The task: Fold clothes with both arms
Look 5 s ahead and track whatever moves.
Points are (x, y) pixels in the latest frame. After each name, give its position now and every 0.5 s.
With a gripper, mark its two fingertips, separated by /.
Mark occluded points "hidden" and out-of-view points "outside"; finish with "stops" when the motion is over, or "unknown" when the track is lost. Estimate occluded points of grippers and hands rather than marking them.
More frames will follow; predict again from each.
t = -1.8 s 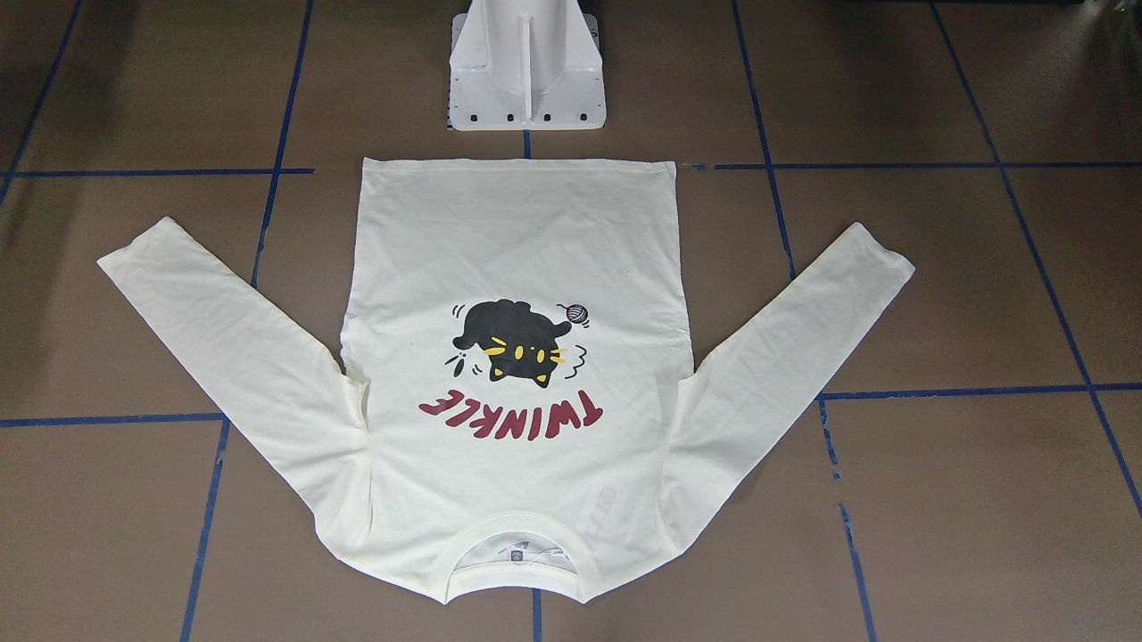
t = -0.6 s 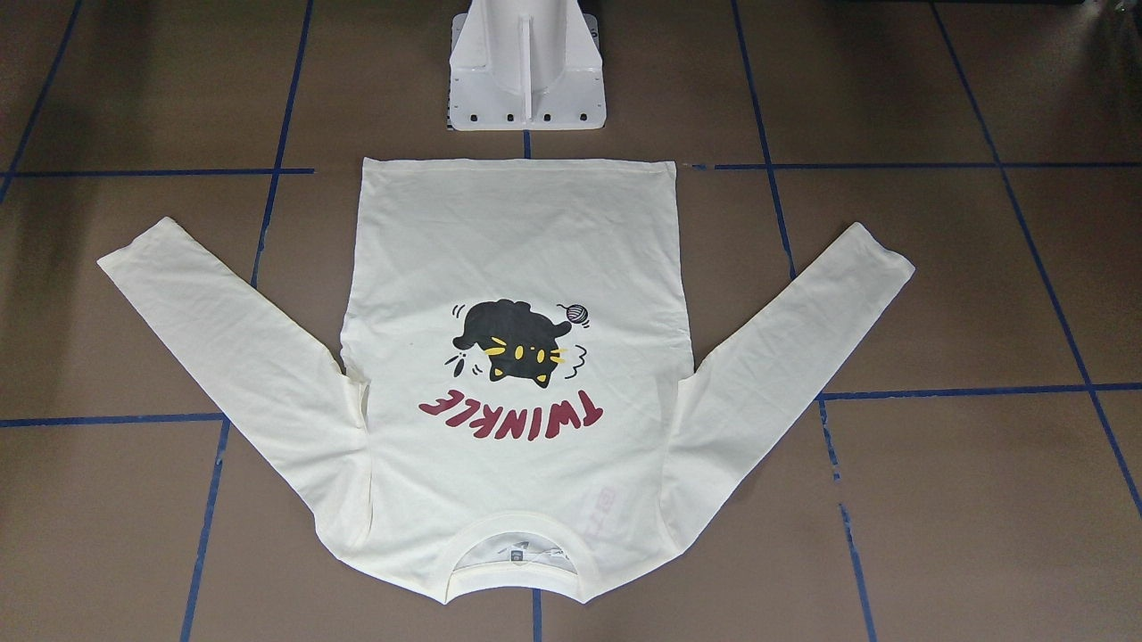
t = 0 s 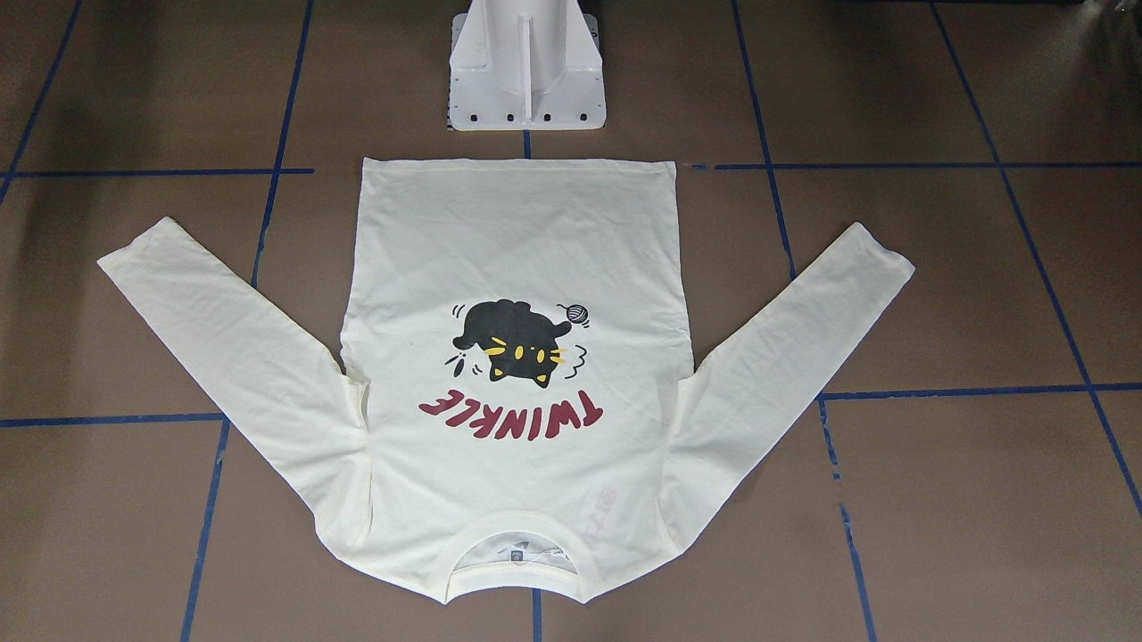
white long-sleeved shirt with cat print: (512, 371) (512, 371) (512, 371) (512, 371) (512, 371) (512, 371) (513, 371) (515, 371) (527, 375) (540, 378) (548, 377)
robot's right gripper: outside (32, 296)/outside (93, 271)/(53, 278) (114, 267)/(75, 273) (125, 264)/(87, 269) (128, 263)/(105, 266) (123, 266)/(122, 266) (138, 273)/(138, 273) (205, 326)/(205, 326) (350, 346)/(350, 346) (581, 365)/(581, 365)

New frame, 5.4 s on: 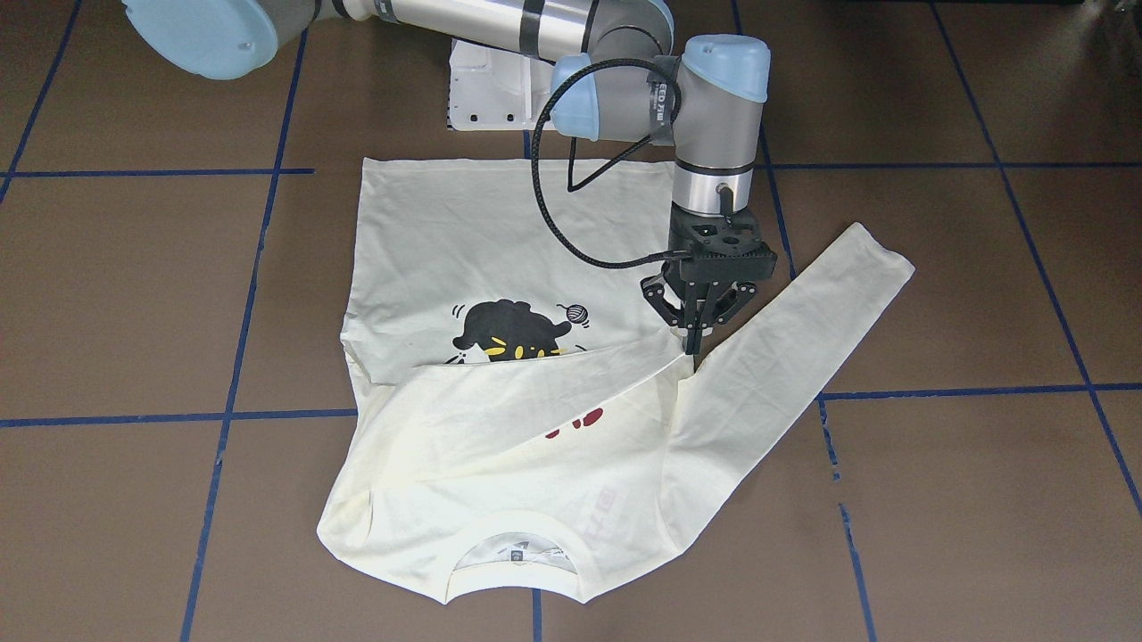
robot's left gripper: outside outside outside outside/(1088, 215) (1085, 222)/(1015, 195) (984, 221)/(924, 197) (899, 225)/(848, 205) (881, 236)/(836, 218) (872, 245)/(832, 230) (875, 243)/(839, 229) (857, 236)/(857, 236)
robot's right gripper: (678, 357)/(677, 357) (745, 340)/(699, 341) (717, 374)/(633, 373) (506, 412)/(416, 423) (298, 353)/(209, 375) (245, 303)/(158, 325) (234, 294)/(146, 315) stops

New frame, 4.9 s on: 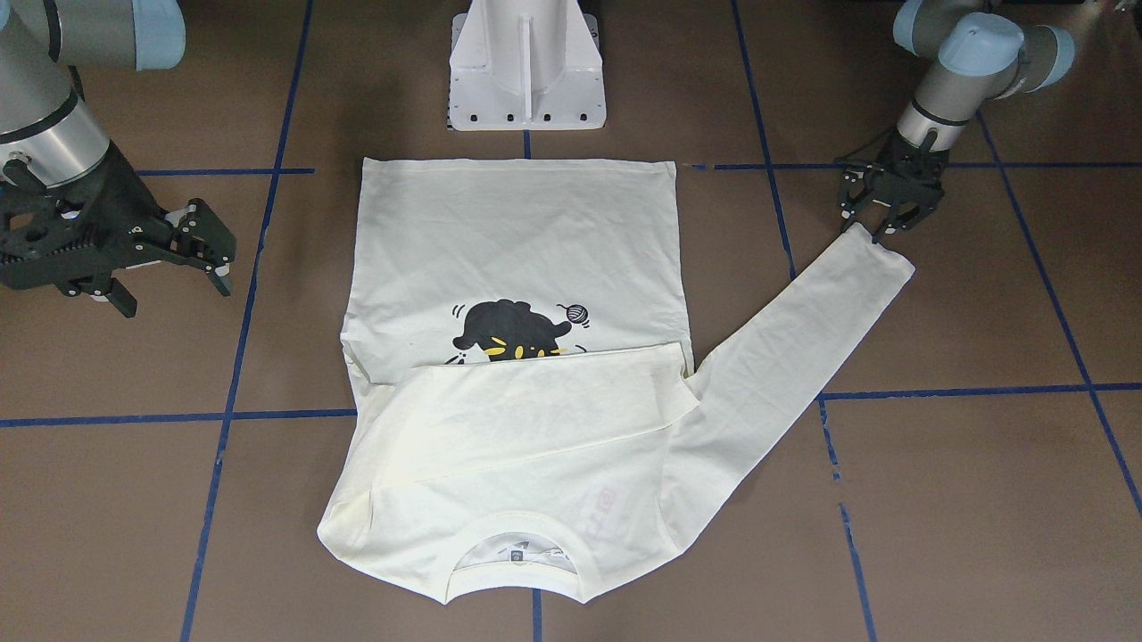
white long-sleeved shirt with cat print: (555, 376) (555, 376) (545, 380) (535, 383) (527, 383) stops
robot's left gripper: (866, 240)/(850, 233) (849, 228)/(848, 228) (837, 276)/(837, 276) (744, 325)/(743, 325) (579, 398)/(578, 398) (448, 377)/(447, 377) (404, 366)/(402, 365) (407, 366)/(350, 342) (523, 410)/(448, 375) (795, 426)/(714, 384) (960, 439)/(872, 398)
robot's right gripper: (226, 291)/(139, 310) (225, 292)/(138, 311) (196, 295)/(107, 315) (80, 292)/outside (5, 283)/outside outside outside outside (72, 301)/outside (268, 319)/(186, 366) (397, 312)/(327, 349)

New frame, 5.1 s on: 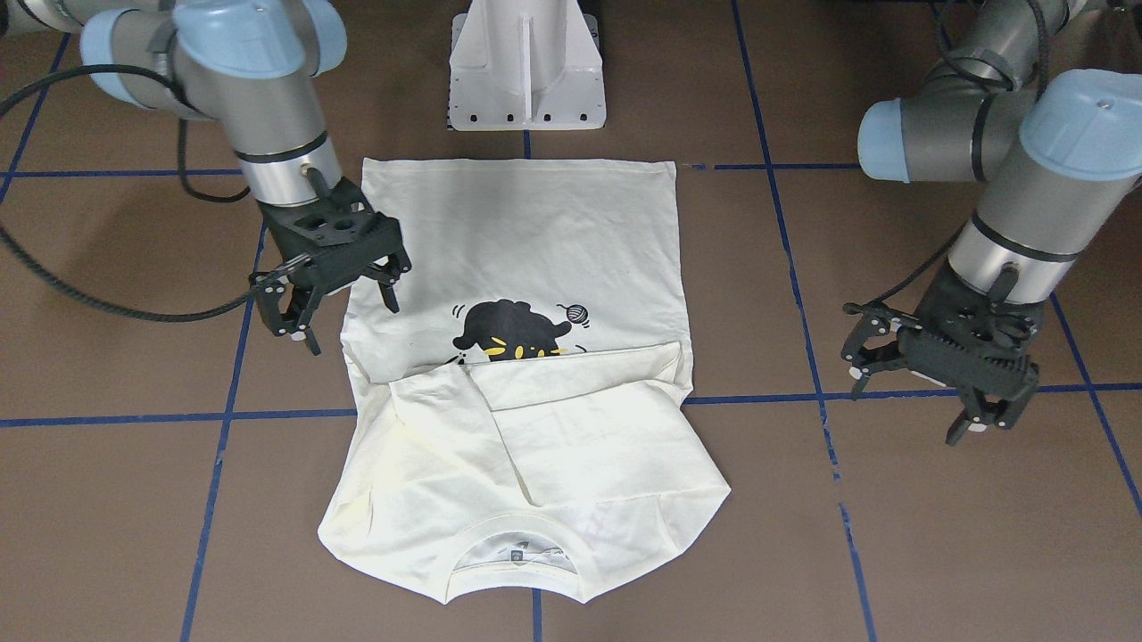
robot's left gripper: (966, 438)/(878, 398) (961, 432)/(875, 390) (963, 430)/(877, 389) (964, 429)/(879, 388) (963, 429)/(878, 388) (957, 424)/(871, 385) (952, 420)/(866, 381) (951, 418)/(865, 379) (950, 418)/(864, 378) (948, 409)/(860, 371) (903, 313)/(824, 285)
robot's right gripper: (424, 314)/(359, 348) (469, 335)/(421, 360) (471, 355)/(437, 374) (466, 361)/(440, 376) (457, 367)/(443, 376) (443, 384)/(443, 385) (388, 432)/(388, 432) (362, 465)/(362, 465) (367, 480)/(349, 490) (402, 455)/(335, 498) (414, 360)/(340, 390)

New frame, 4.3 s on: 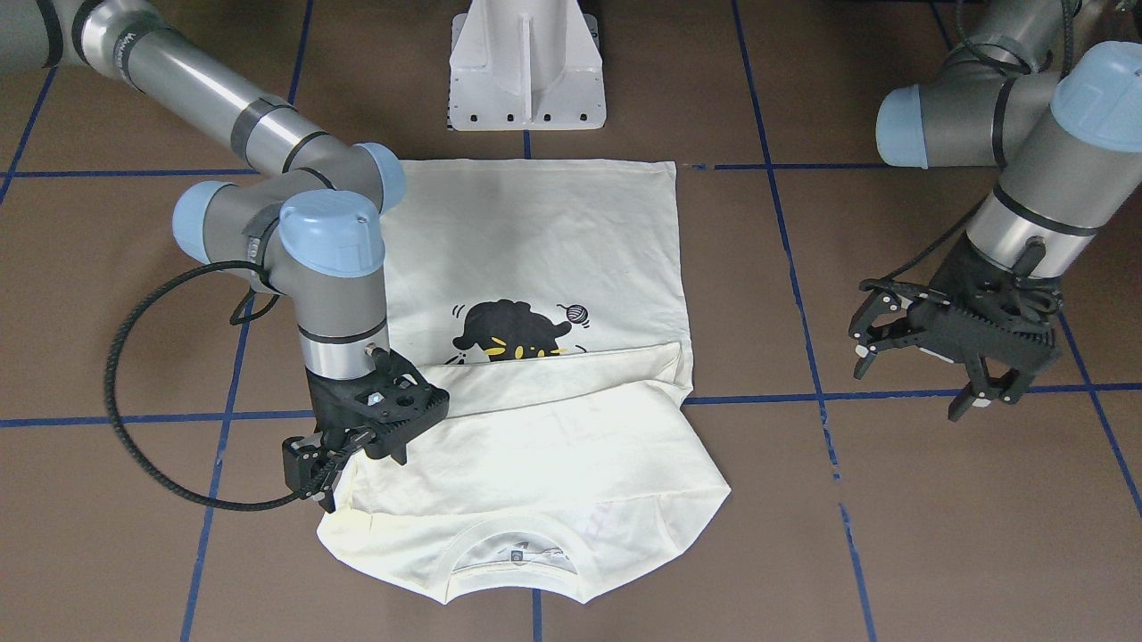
robot's left gripper: (948, 415)/(861, 376) (942, 367)/(857, 334) (810, 244)/(741, 224) (703, 175)/(648, 165) (674, 149)/(640, 149) (678, 155)/(648, 157) (680, 160)/(652, 163) (678, 162)/(653, 164) stops
robot's right gripper: (384, 475)/(337, 505) (419, 407)/(345, 444) (401, 283)/(333, 302) (377, 180)/(322, 188) (365, 147)/(323, 151) stops

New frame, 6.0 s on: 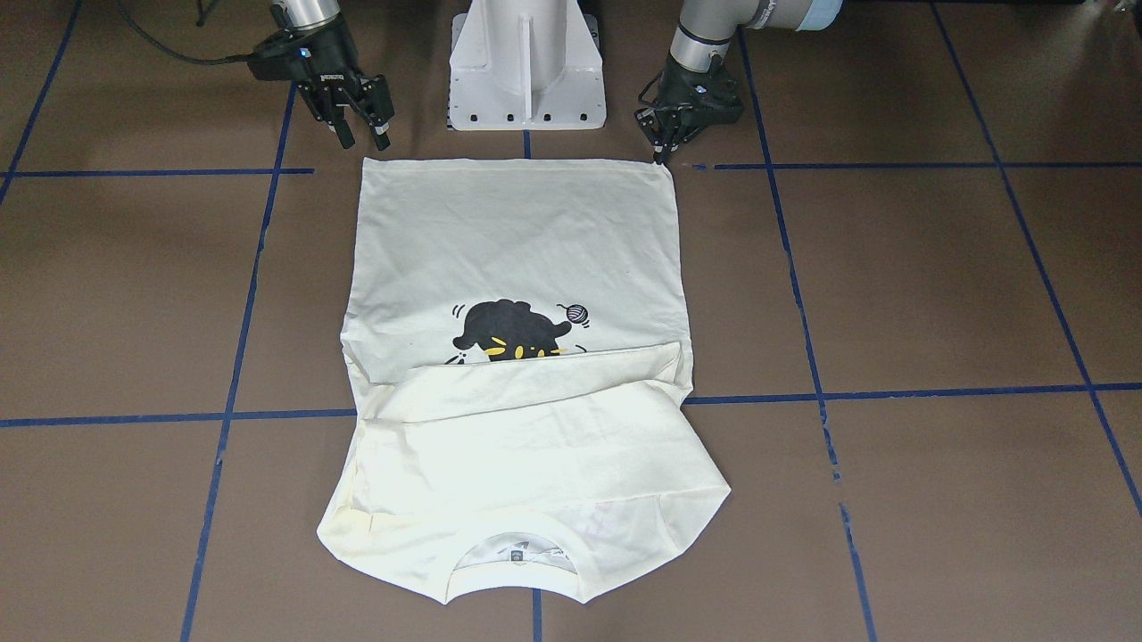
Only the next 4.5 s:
white long-sleeved shirt with cat print: (519, 383) (519, 383) (519, 383) (520, 373) (525, 324) (530, 274) (534, 242) (539, 289) (542, 324) (545, 347)
robot's left gripper: (659, 163)/(658, 163) (655, 162)/(654, 162) (654, 161)/(654, 161) (654, 161)/(654, 161) (650, 152)/(649, 152) (649, 49)/(649, 49) (685, 8)/(684, 8) (718, 117)/(717, 117) (749, 245)/(747, 245) (741, 352)/(740, 352)
robot's right gripper: (382, 148)/(345, 147) (387, 162)/(356, 156) (384, 170)/(354, 164) (378, 170)/(362, 167) (373, 169)/(372, 169) (367, 104)/(366, 104) (353, 36)/(352, 36) (364, 129)/(363, 129) (347, 256)/(346, 256) (363, 369)/(362, 369)

